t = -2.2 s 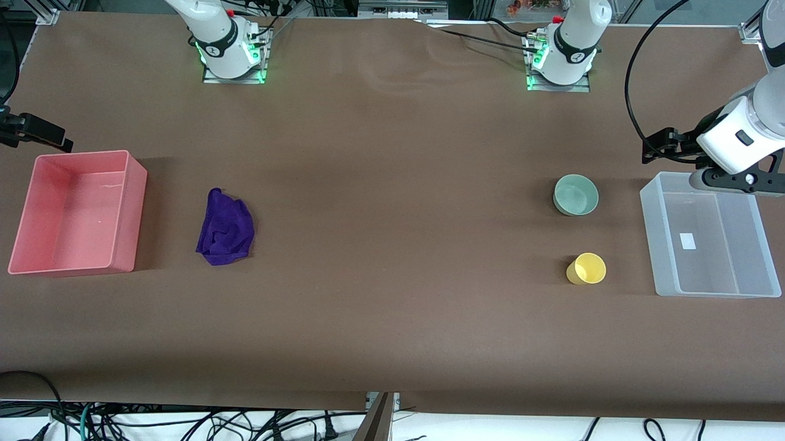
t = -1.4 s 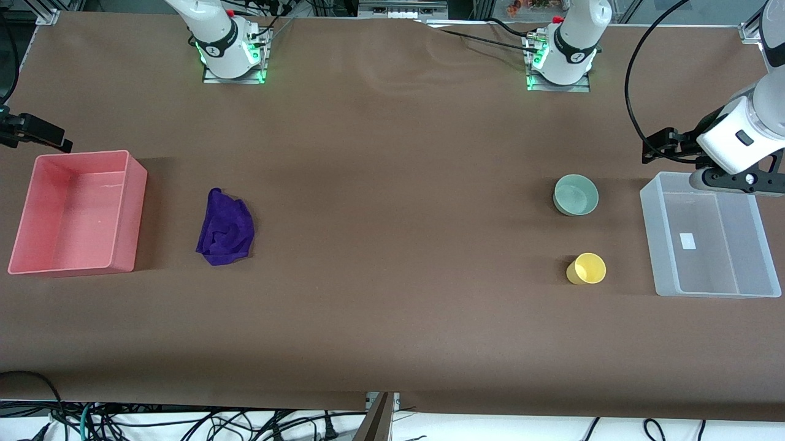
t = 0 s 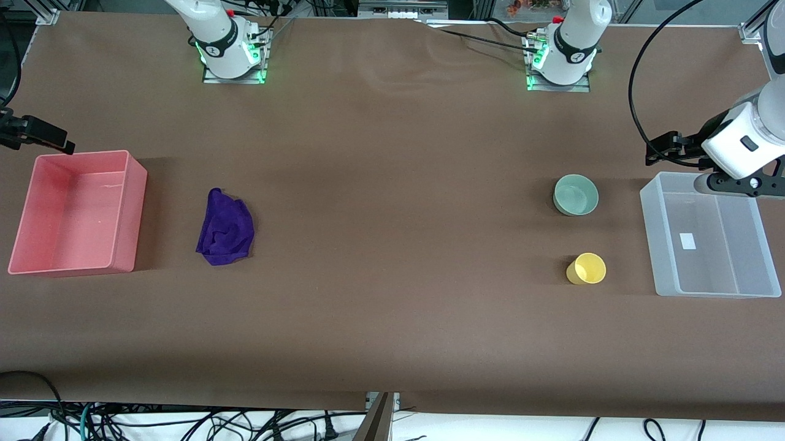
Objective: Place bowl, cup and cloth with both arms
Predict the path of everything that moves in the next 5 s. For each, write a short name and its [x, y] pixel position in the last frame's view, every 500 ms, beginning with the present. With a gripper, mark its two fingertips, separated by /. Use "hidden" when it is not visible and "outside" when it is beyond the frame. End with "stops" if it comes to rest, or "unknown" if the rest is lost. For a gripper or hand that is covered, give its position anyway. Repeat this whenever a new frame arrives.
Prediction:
purple cloth: [226, 229] [226, 229] [226, 229] [226, 229] [226, 229] [226, 229] [226, 229] [216, 226] [190, 219] [162, 211] [75, 192]
green bowl: [575, 195] [575, 195] [575, 195] [575, 195] [575, 195] [574, 195] [572, 196] [591, 195] [644, 194] [695, 193] [704, 218]
robot's left gripper: [649, 160]/[698, 164] [645, 161]/[692, 164] [639, 184]/[681, 187] [602, 196]/[638, 199] [583, 192]/[617, 197] [574, 200]/[602, 210] [584, 205]/[588, 207] [594, 208]/[595, 208] [637, 205]/[638, 206] [714, 205]/[716, 206] [720, 227]/[722, 228]
robot's right gripper: [22, 145]/[70, 149] [48, 151]/[95, 153] [63, 163]/[107, 166] [102, 187]/[143, 187] [142, 212]/[178, 213] [177, 229]/[210, 231] [200, 230]/[231, 233] [218, 232]/[232, 234] [211, 232]/[214, 232] [140, 204]/[143, 203] [51, 183]/[54, 182]

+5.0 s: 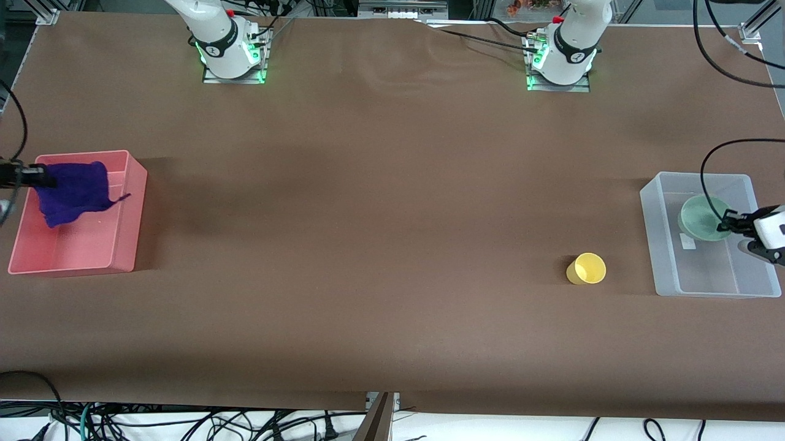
purple cloth: [75, 192] [45, 180] [60, 189] [78, 198] [96, 206] stops
green bowl: [704, 218] [693, 231] [694, 233] [694, 234] [694, 234] hidden hidden [694, 234] stops
yellow cup: [586, 268] [586, 268] [586, 268] [586, 268] [586, 268] [589, 267] [609, 256] [628, 244] [662, 235] [696, 225] [698, 225]
robot's left gripper: [720, 227]/[722, 228] [706, 241]/[708, 242] [705, 241]/[729, 251] [673, 246]/[710, 262] [610, 259]/[647, 267] [589, 265]/[608, 268] [588, 266]/[590, 266] [635, 245]/[636, 245] [729, 225]/[731, 226] [715, 226]/[717, 226] [706, 228]/[708, 228]
robot's right gripper: [51, 183]/[54, 182] [16, 172]/[19, 171] [36, 189]/[39, 189] [47, 188]/[56, 186] [18, 185]/[55, 178] outside/[41, 175] [31, 181]/[76, 166] [28, 170]/[77, 153] [5, 156]/[62, 145] [21, 156]/[75, 148] [20, 157]/[74, 149]

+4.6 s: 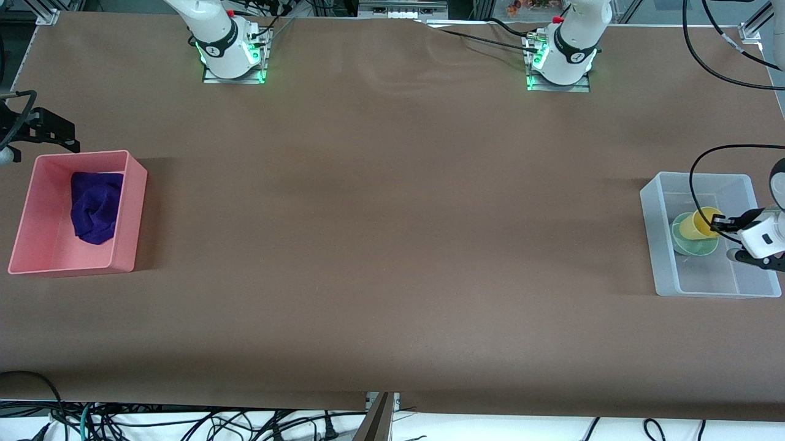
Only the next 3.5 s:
robot's left gripper: [714, 226]/[715, 227] [706, 227]/[708, 228] [699, 225]/[725, 232] [712, 213]/[752, 226] [654, 201]/[698, 216] [617, 184]/[663, 197] [626, 165]/[673, 169] [614, 165]/[660, 166]

